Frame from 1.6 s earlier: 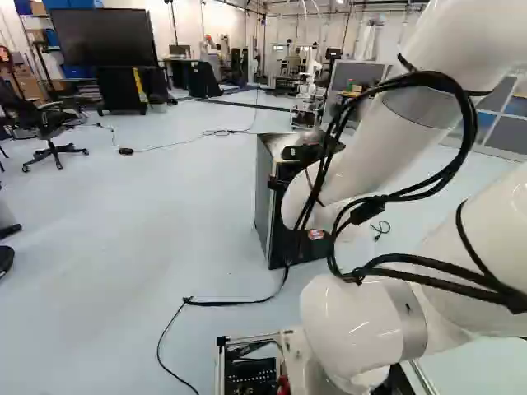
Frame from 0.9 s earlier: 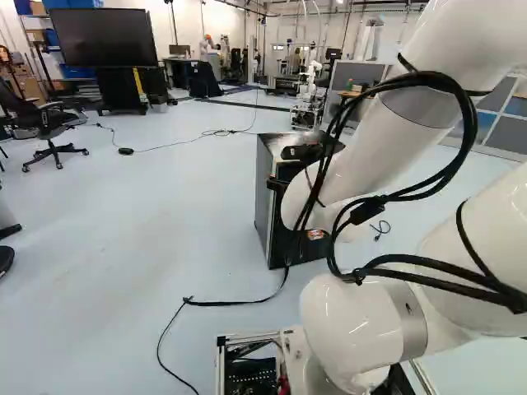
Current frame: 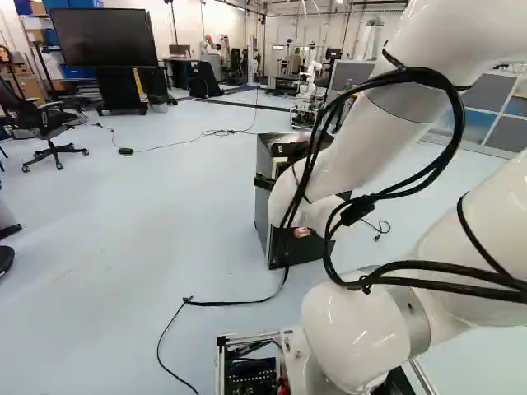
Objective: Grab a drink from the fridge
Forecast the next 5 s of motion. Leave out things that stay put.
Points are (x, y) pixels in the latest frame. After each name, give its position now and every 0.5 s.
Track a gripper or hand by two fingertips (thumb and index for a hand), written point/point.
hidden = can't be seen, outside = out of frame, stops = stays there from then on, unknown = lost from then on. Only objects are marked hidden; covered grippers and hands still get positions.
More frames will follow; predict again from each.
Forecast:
robot's right gripper: (260, 174)/(296, 174) (256, 166)/(292, 168) (254, 161)/(290, 165) (251, 165)/(287, 170) (249, 170)/(283, 176) (247, 174)/(280, 181) (246, 176)/(277, 184) (245, 180)/(275, 189) (245, 183)/(273, 194) (245, 177)/(270, 192) (252, 174)/(275, 190)

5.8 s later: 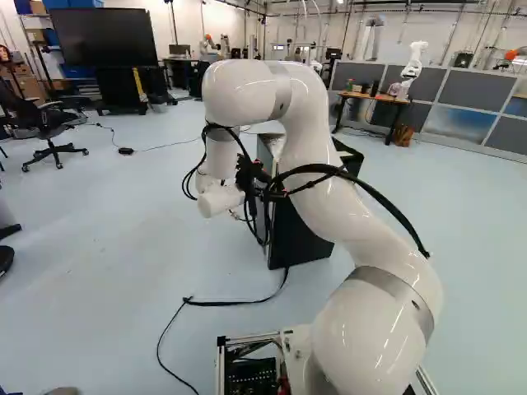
black mini fridge door: (310, 211) (310, 211) (310, 211) (310, 211) (310, 211) (311, 212) (314, 217) (320, 225) (327, 230) stops
robot's right gripper: (266, 172)/(288, 189) (273, 172)/(294, 189) (275, 171)/(296, 189) (275, 168)/(296, 186) (276, 168)/(297, 186) (279, 168)/(300, 187) (288, 178)/(311, 197) (300, 190)/(325, 211) (313, 205)/(340, 227) (314, 214)/(347, 233) (313, 201)/(344, 225)

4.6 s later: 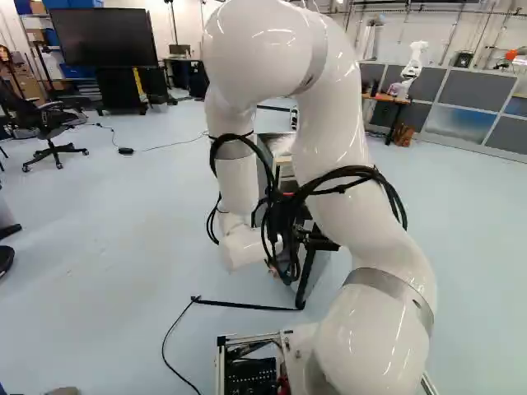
black mini fridge door: (329, 233) (329, 233) (329, 233) (329, 233) (329, 233) (329, 233) (338, 234) (353, 237) (367, 239) (373, 239) (373, 239)
black strap with cord: (212, 303) (212, 303) (212, 303) (212, 303) (212, 303) (212, 303) (223, 305) (240, 308) (257, 311) (265, 313) (265, 313)
robot's right gripper: (313, 212)/(346, 232) (313, 199)/(344, 223) (301, 193)/(330, 217) (297, 184)/(320, 209) (310, 181)/(330, 207) (318, 182)/(335, 208) (332, 195)/(343, 224) (355, 211)/(355, 242) (376, 221)/(365, 251) (381, 224)/(370, 254) (383, 208)/(381, 238)

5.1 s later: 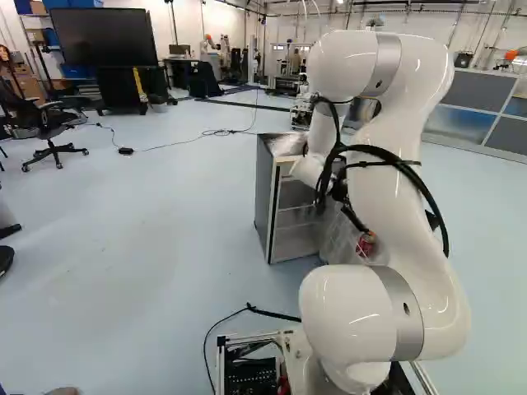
black mini fridge door: (373, 239) (375, 238) (384, 235) stops
red soda can: (366, 245) (368, 246) (378, 245) (383, 244) stops
black strap with cord: (265, 313) (266, 313) (280, 317) (286, 318) stops
robot's right gripper: (384, 204)/(384, 234) (395, 196)/(393, 225) (406, 193)/(400, 221) (409, 196)/(403, 224) (409, 203)/(407, 233) (402, 199)/(413, 230) (388, 193)/(410, 221) (369, 189)/(399, 212) (350, 187)/(386, 206) (332, 185)/(368, 198) (314, 181)/(349, 190)

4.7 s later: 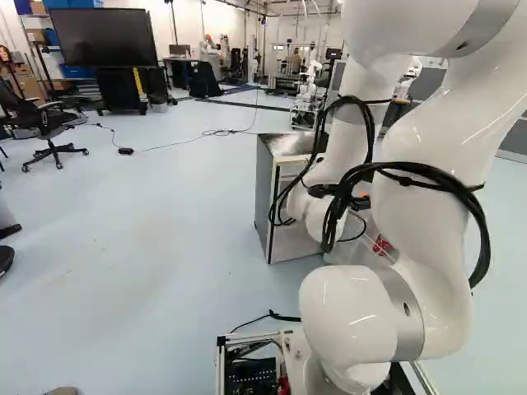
human hand: outside outside outside outside outside outside outside outside (1, 202)/(18, 222) (1, 200)/(22, 215) (2, 198)/(25, 210)
robot's right gripper: (324, 183)/(360, 194) (307, 183)/(342, 189) (295, 189)/(327, 192) (296, 191)/(328, 195) (311, 191)/(344, 198) (337, 192)/(371, 204) (360, 195)/(395, 211) (365, 196)/(400, 214) (358, 191)/(391, 207) (362, 187)/(394, 203) (364, 190)/(395, 207)

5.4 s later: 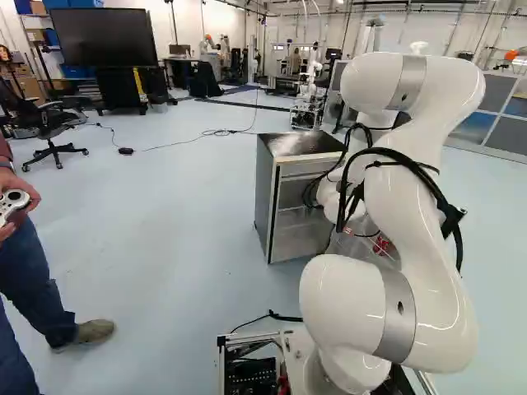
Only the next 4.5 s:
robot's right gripper: (368, 193)/(399, 210) (374, 193)/(403, 210) (385, 197)/(396, 204) (385, 197)/(396, 204) (385, 198)/(397, 205) (390, 194)/(402, 201) (392, 198)/(405, 206) (395, 200)/(409, 208) (390, 195)/(404, 203) (380, 187)/(395, 194)

